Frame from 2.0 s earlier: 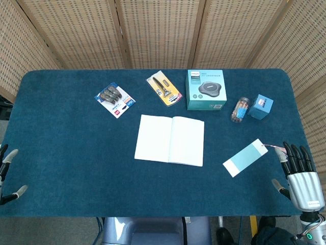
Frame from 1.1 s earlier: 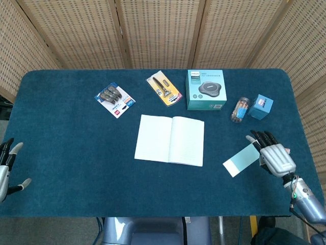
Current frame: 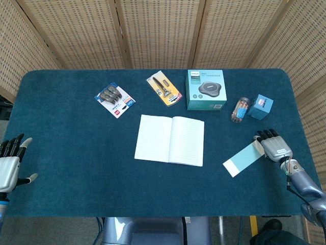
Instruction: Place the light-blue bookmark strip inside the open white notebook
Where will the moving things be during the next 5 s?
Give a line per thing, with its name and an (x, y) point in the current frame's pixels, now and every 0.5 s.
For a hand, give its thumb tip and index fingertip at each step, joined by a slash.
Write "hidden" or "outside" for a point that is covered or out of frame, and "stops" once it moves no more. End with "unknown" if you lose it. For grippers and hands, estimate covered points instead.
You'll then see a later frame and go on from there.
light-blue bookmark strip with pink tassel: (246, 158) (246, 158) (246, 159) (250, 162) (255, 167) stops
right robot hand: (265, 154)/(255, 137) (264, 154)/(254, 137) (267, 156)/(257, 139) (275, 161)/(265, 145) (285, 173)/(275, 156) (275, 165)/(265, 140) (260, 176)/(248, 151) (254, 176)/(243, 155) (252, 178)/(240, 157) (250, 178)/(239, 158) (251, 178)/(240, 160)

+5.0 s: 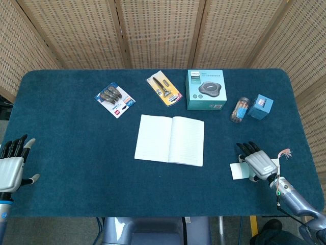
light-blue bookmark strip with pink tassel: (255, 169) (252, 163) (233, 140) (183, 129) (168, 125) (163, 127) (162, 133) (160, 136) stops
left robot hand: (39, 175)/(35, 139) (38, 175)/(34, 139) (37, 174)/(32, 137) (35, 173)/(29, 137) (35, 173)/(29, 137) (36, 174)/(31, 137) (36, 174)/(31, 138) stops
right robot hand: (251, 178)/(240, 160) (249, 173)/(238, 155) (233, 152)/(218, 135) (176, 145)/(161, 135) (167, 140)/(146, 138) (170, 139)/(141, 142) (171, 142)/(141, 149) (170, 142)/(140, 148) (165, 142)/(140, 139) (161, 147)/(145, 139) (163, 151)/(151, 145)

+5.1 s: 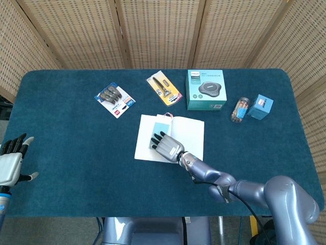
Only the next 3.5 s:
light-blue bookmark strip with pink tassel: (159, 136) (165, 139) (168, 140) (171, 140) stops
open white notebook: (170, 140) (175, 140) (178, 141) (181, 141) stops
right robot hand: (164, 152)/(152, 146) (170, 155)/(159, 150) (173, 157)/(163, 152) (177, 157)/(167, 152) (182, 157)/(171, 152) (184, 159)/(173, 154) (184, 159)/(173, 154) (181, 158)/(169, 150)

